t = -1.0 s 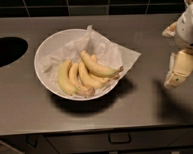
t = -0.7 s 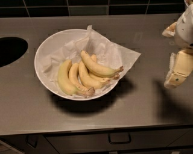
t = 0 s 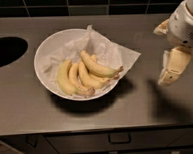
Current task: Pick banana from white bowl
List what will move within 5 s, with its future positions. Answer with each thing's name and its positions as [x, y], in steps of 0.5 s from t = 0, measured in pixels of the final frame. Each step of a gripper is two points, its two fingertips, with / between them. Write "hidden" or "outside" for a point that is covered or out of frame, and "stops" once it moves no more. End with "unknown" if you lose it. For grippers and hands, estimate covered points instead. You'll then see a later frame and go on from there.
robot gripper: [163, 83]/[156, 32] [155, 83]/[147, 32] [147, 80]/[140, 29] [131, 74]/[129, 26] [123, 72]/[125, 29] [112, 72]/[113, 30] [106, 72]/[108, 32] [102, 72]/[105, 34] [98, 72]/[102, 36] [97, 73]/[101, 41] [95, 73]/[100, 45]

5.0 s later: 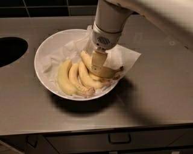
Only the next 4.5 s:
yellow banana: [100, 67] [100, 67] [100, 67] [100, 67] [100, 67] [100, 67] [100, 67] [100, 67] [100, 66] [100, 62]
robot gripper: [95, 73]/[100, 45] [94, 74]/[98, 48] [93, 76]/[97, 50] [94, 75]/[98, 53] [94, 75]/[98, 54] [93, 75]/[97, 55] [93, 76]/[97, 58] [93, 76]/[97, 61] [94, 75]/[98, 63] [95, 71]/[100, 59]

